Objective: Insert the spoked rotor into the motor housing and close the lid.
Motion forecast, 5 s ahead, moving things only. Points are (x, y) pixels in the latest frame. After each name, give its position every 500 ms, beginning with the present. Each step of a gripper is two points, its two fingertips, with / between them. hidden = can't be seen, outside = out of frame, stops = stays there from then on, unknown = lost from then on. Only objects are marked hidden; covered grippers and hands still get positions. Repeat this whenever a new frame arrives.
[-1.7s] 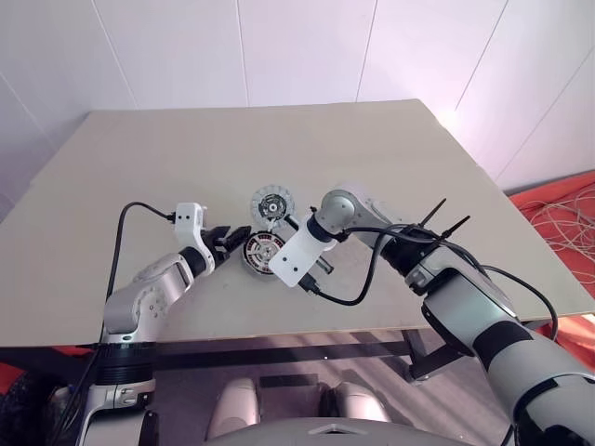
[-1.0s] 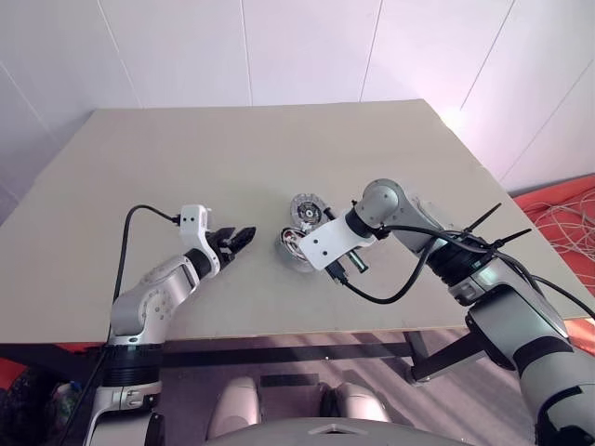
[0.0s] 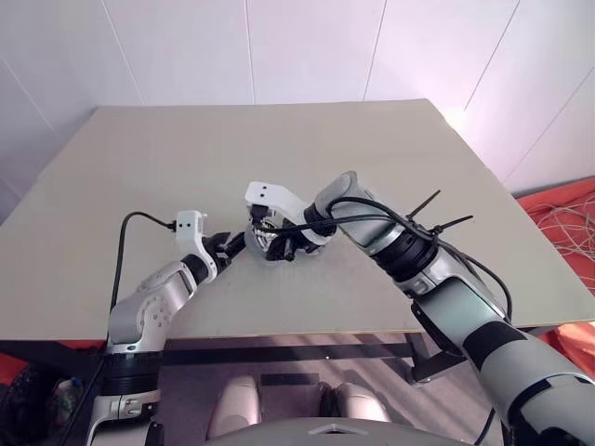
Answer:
round motor housing with spoked rotor: (267, 242) (262, 239) (259, 237) (259, 236) (260, 235) (261, 235) (262, 235) (265, 233) (261, 229) (265, 227) (269, 225)
round grey motor lid: (306, 228) (304, 225) (302, 224) (302, 225) (304, 225) (306, 225) (306, 224) (302, 212) (286, 192) (278, 190) (270, 187)
left gripper: (231, 233)/(248, 232) (202, 223)/(222, 221) (191, 219)/(214, 218) (196, 219)/(217, 219) (198, 220)/(221, 220) (206, 217)/(228, 219) (213, 215)/(234, 218) (211, 219)/(232, 221) stops
right gripper: (266, 259)/(264, 230) (254, 251)/(259, 225) (242, 243)/(251, 221) (228, 232)/(240, 215) (218, 204)/(238, 184) (284, 216)/(293, 203) (329, 228)/(331, 220) (307, 223)/(308, 216) (294, 200)/(296, 195) (287, 196)/(288, 192) (279, 192)/(281, 188)

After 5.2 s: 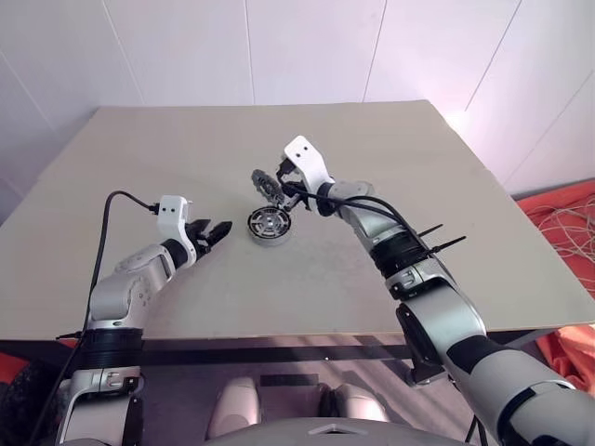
round motor housing with spoked rotor: (270, 226) (268, 226) (267, 227) (267, 227) (266, 227) (265, 227) (265, 226) (264, 225) (264, 226) (268, 223) (310, 240)
round grey motor lid: (268, 187) (267, 187) (267, 187) (267, 187) (266, 187) (265, 187) (264, 186) (263, 185) (260, 186) (272, 185) (319, 197)
left gripper: (210, 219)/(232, 222) (212, 219)/(233, 222) (214, 219)/(234, 222) (215, 223)/(235, 225) (215, 226)/(235, 228) (215, 226)/(236, 227) (218, 226)/(239, 227) (217, 227)/(238, 227) (217, 228)/(238, 228) (217, 227)/(238, 228) (224, 229)/(245, 229)
right gripper: (280, 190)/(282, 186) (284, 209)/(283, 204) (287, 228)/(285, 223) (280, 234)/(277, 228) (274, 236)/(271, 230) (274, 237)/(271, 231) (275, 231)/(272, 226) (274, 237)/(265, 225) (276, 243)/(258, 216) (278, 242)/(260, 215) (324, 257)/(306, 228)

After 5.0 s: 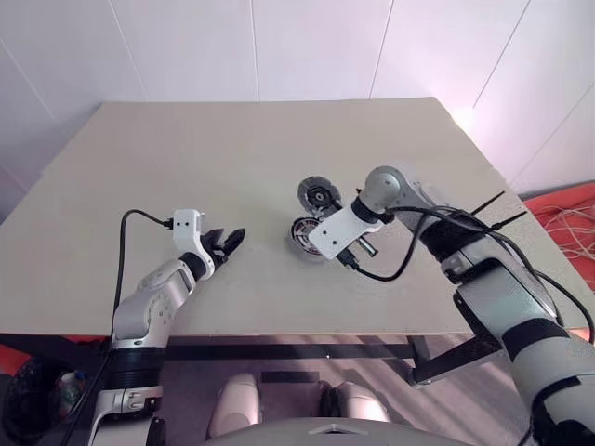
round motor housing with spoked rotor: (310, 240) (291, 245) (272, 251) (261, 255) (258, 258) stops
round grey motor lid: (319, 197) (310, 210) (301, 223) (294, 228) (290, 228) (285, 228) (275, 232) (265, 235) (258, 240) (258, 244) (257, 244)
left gripper: (224, 229)/(245, 229) (220, 229)/(242, 229) (216, 230)/(238, 230) (214, 229)/(236, 230) (214, 227)/(236, 227) (216, 223)/(237, 225) (216, 224)/(237, 226) (216, 226)/(236, 228) (212, 227)/(234, 228) stops
right gripper: (324, 257)/(306, 228) (296, 261)/(288, 232) (269, 265)/(269, 236) (268, 253)/(274, 227) (300, 218)/(308, 199) (327, 194)/(334, 183) (302, 211)/(307, 203) (276, 228)/(280, 222) (261, 247)/(263, 243) (268, 258)/(270, 253) (260, 208)/(262, 204)

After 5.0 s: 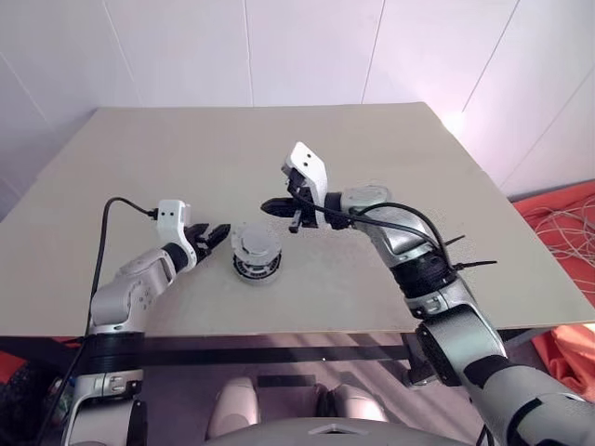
left gripper: (208, 224)/(231, 225) (205, 224)/(227, 225) (195, 221)/(218, 221) (212, 223)/(232, 224) (213, 226)/(233, 228) (211, 229)/(231, 232) (209, 229)/(229, 231) (206, 228)/(227, 230) stops
right gripper: (260, 208)/(262, 204) (249, 237)/(252, 233) (257, 254)/(258, 250) (250, 230)/(252, 227) (241, 242)/(250, 223) (234, 256)/(250, 227) (240, 256)/(258, 227) (246, 253)/(263, 226) (250, 255)/(265, 228) (255, 260)/(267, 232) (257, 263)/(266, 234)

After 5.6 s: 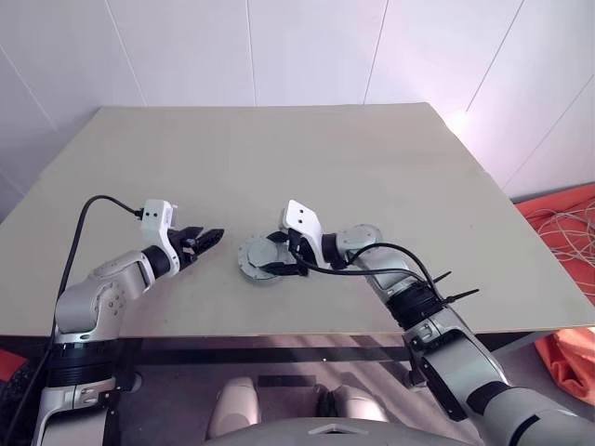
left gripper: (204, 228)/(224, 230) (205, 229)/(225, 230) (205, 230)/(225, 232) (205, 232)/(225, 234) (206, 232)/(225, 234) (206, 230)/(226, 232) (206, 230)/(226, 232) (206, 230)/(226, 232) (213, 230)/(232, 231) (240, 232)/(253, 231) (252, 238)/(261, 237)

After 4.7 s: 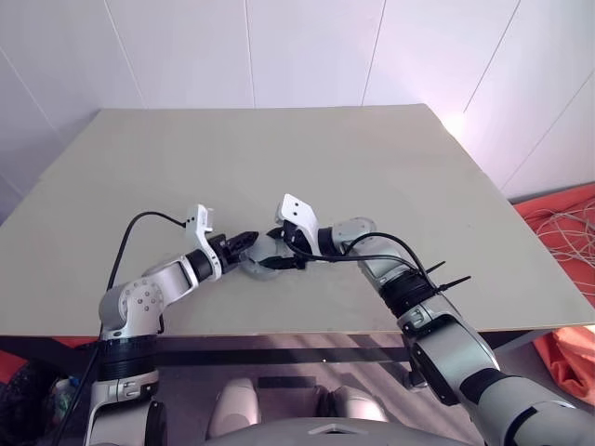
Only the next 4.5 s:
round motor housing with spoked rotor: (262, 257) (263, 258) (263, 259) (264, 260) (264, 262) (262, 262) (258, 261) (258, 259) (260, 248) (262, 235)
round grey motor lid: (262, 253) (263, 253) (263, 254) (264, 255) (264, 257) (262, 257) (258, 255) (258, 253) (260, 243) (262, 231)
left gripper: (249, 235)/(258, 233) (254, 240)/(263, 239) (254, 240)/(262, 240) (252, 240)/(261, 240) (252, 242)/(260, 242) (250, 244)/(258, 244) (245, 241)/(253, 241) (242, 239)/(250, 240) (238, 230)/(245, 230) (233, 219)/(238, 218)
right gripper: (258, 263)/(266, 234) (258, 264)/(267, 234) (261, 239)/(275, 214) (283, 222)/(295, 217) (288, 236)/(303, 243) (274, 249)/(293, 259) (254, 246)/(273, 261) (252, 246)/(270, 259) (256, 235)/(272, 249) (260, 221)/(275, 237)

